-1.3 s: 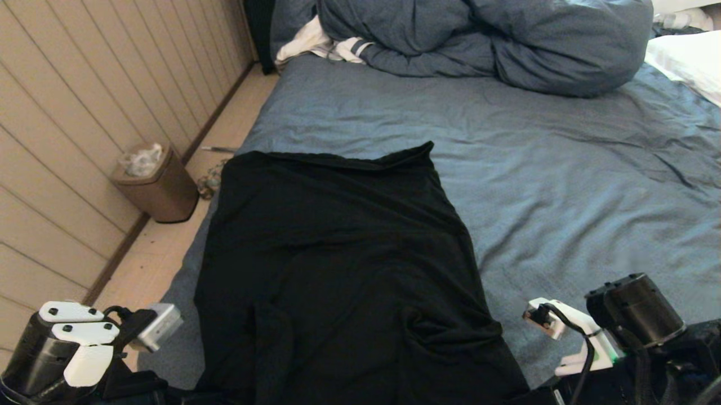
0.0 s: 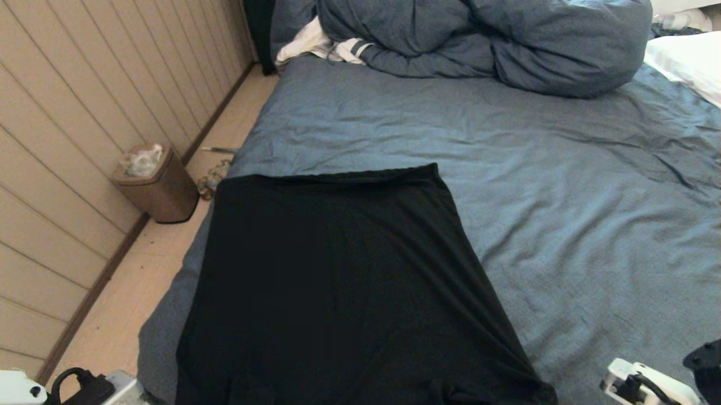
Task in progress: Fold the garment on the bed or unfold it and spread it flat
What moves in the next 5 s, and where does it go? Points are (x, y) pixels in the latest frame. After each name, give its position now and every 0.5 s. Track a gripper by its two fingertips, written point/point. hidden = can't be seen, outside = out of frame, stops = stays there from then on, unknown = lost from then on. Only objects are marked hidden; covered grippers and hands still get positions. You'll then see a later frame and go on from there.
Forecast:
black printed T-shirt: (347, 308) (346, 294) (345, 279) (344, 265) (341, 255) stops
robot's left gripper: outside (195, 373)/(196, 373) (230, 278)/(231, 278) (261, 244)/(262, 244) (250, 241)/(266, 236) (216, 259)/(253, 250) (193, 282)/(228, 275) (233, 315)/(233, 315) (270, 314)/(270, 314) (275, 315)/(276, 315) (277, 315)/(278, 315)
robot's right gripper: outside (546, 398)/(547, 397) (485, 297)/(486, 296) (447, 263)/(448, 263) (434, 253)/(446, 253) (445, 262)/(474, 260) (473, 280)/(497, 275) (490, 339)/(491, 339) (431, 362)/(450, 349) (403, 365)/(435, 347) (409, 351)/(411, 350)

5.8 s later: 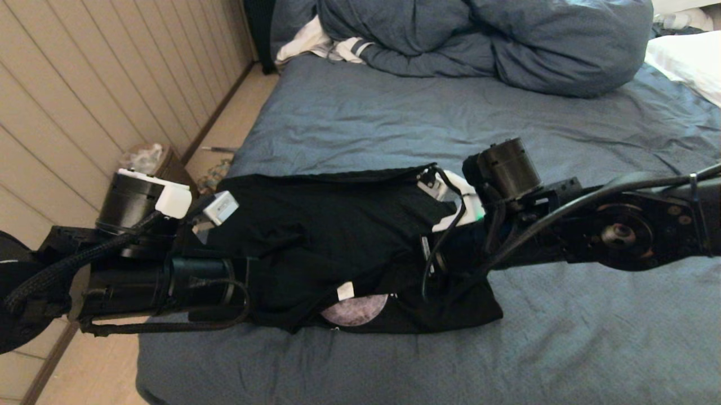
robot's left gripper: (276, 280)/(276, 280) (278, 227)/(278, 226) (300, 215)/(300, 215) (308, 244)/(309, 244) (302, 233)/(331, 237) (317, 263)/(360, 277) (303, 232)/(350, 244) (304, 245)/(348, 258) (323, 239)/(325, 240) (306, 238)/(307, 239) (291, 301)/(292, 301)
robot's right gripper: (394, 263)/(396, 262) (381, 199)/(383, 199) (377, 186)/(378, 186) (377, 194)/(378, 194) (378, 196)/(379, 196) (379, 199)/(380, 198) (380, 197)/(381, 197) (380, 197)/(381, 197) (380, 195)/(382, 195) (391, 204)/(392, 204) (409, 259)/(411, 259)

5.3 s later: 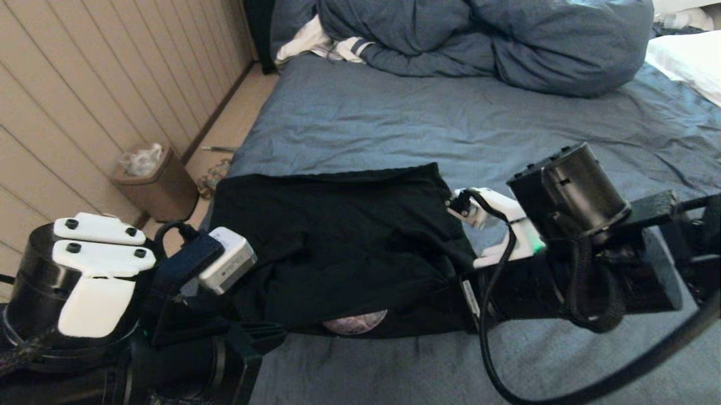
black printed T-shirt: (341, 255) (349, 289) (353, 300) (348, 269) (350, 247) (348, 242) (346, 240) stops
robot's left gripper: (282, 332)/(283, 333) (252, 402)/(253, 404) outside (254, 315)/(255, 315) (233, 146)/(234, 146) (263, 136)/(263, 136) (275, 159)/(275, 159) (305, 174)/(306, 174) (330, 182)/(347, 184) (349, 191)/(385, 198) (348, 196)/(379, 201)
robot's right gripper: (429, 299)/(431, 298) (487, 389)/(489, 387) outside (512, 354)/(513, 351) (469, 164)/(471, 164) (414, 159)/(416, 159) (403, 159)/(405, 159) (403, 160)/(404, 159) (401, 164)/(403, 164) stops

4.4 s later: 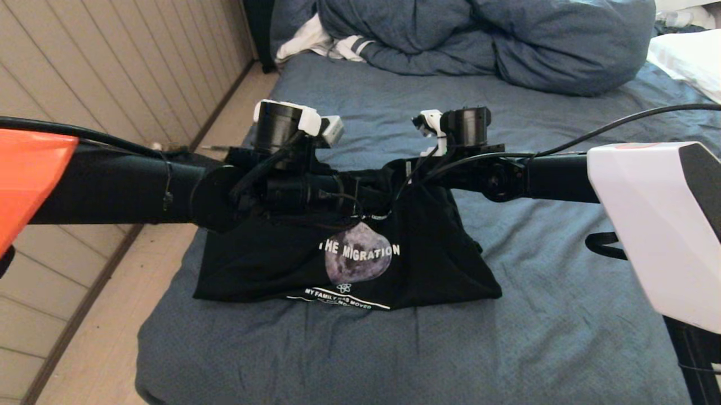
robot's left gripper: (345, 190)/(380, 195) (346, 196)/(384, 201) (354, 195)/(356, 196) (313, 154)/(315, 154) (296, 146)/(297, 146) (295, 150)/(297, 150) (283, 157)/(304, 158) (274, 156)/(309, 160) (241, 135)/(274, 135) (221, 175)/(222, 175) (197, 203)/(198, 203)
robot's right gripper: (401, 164)/(402, 164) (399, 165)/(401, 165) (399, 166)/(401, 166) (399, 162)/(400, 162) (398, 152)/(400, 152) (397, 154)/(399, 154) (387, 158)/(408, 154) (384, 152)/(417, 147) (397, 140)/(424, 138) (432, 168)/(433, 169) (443, 186)/(456, 191)

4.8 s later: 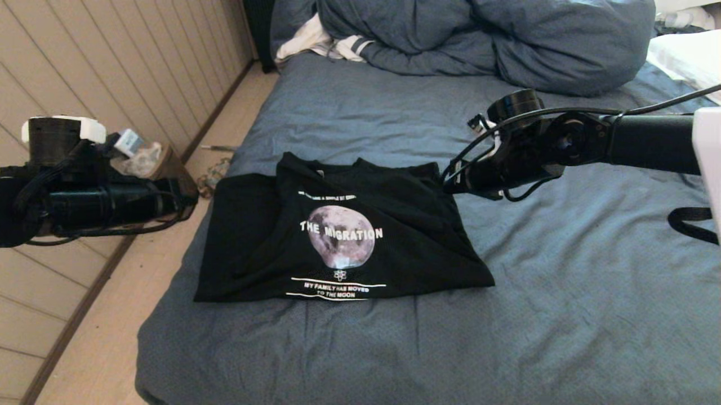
robot's left gripper: (196, 201)/(196, 201) (198, 216)/(199, 216) (206, 228)/(206, 227) (215, 234)/(216, 234) (219, 237)/(219, 237) (227, 238)/(227, 238) (228, 240)/(228, 240) (228, 242)/(228, 242) (228, 243)/(228, 243) (229, 244)/(229, 244) (229, 210)/(229, 210)
robot's right gripper: (442, 189)/(444, 190) (443, 189)/(469, 198) (426, 184)/(461, 193) (401, 184)/(438, 192) (395, 188)/(427, 193) (409, 185)/(411, 185) (426, 156)/(428, 156) (432, 156)/(433, 155) (430, 162)/(443, 159) (425, 149)/(457, 143) (446, 155)/(447, 156)

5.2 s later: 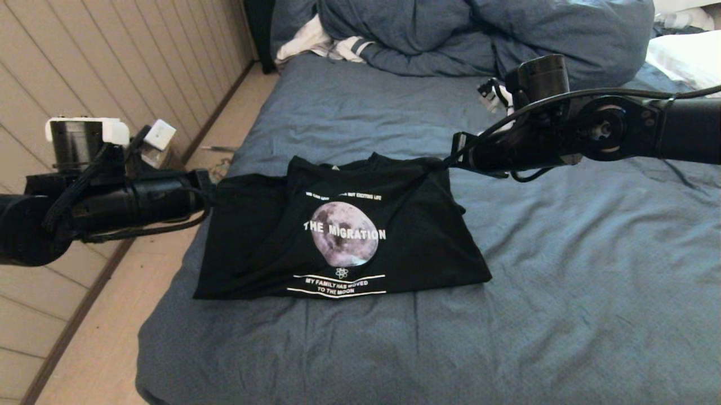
black printed T-shirt: (340, 230) (340, 230) (340, 230) (340, 230) (340, 230) (340, 230) (338, 230) (337, 230) (339, 230) (355, 229) (396, 232)
robot's left gripper: (239, 190)/(240, 189) (283, 181)/(283, 181) (278, 196)/(279, 196) (277, 204)/(278, 203) (251, 186)/(251, 186) (237, 187)/(238, 187) (241, 193)/(242, 193) (247, 197)/(247, 197) (252, 204)/(253, 203) stops
robot's right gripper: (443, 161)/(444, 162) (444, 164)/(445, 164) (444, 164)/(445, 164) (443, 167)/(444, 167) (445, 197)/(458, 199) (441, 210)/(472, 214) (428, 222)/(464, 226) (399, 225)/(430, 229) (415, 231)/(424, 233) (457, 225)/(460, 226) (503, 233)/(505, 233)

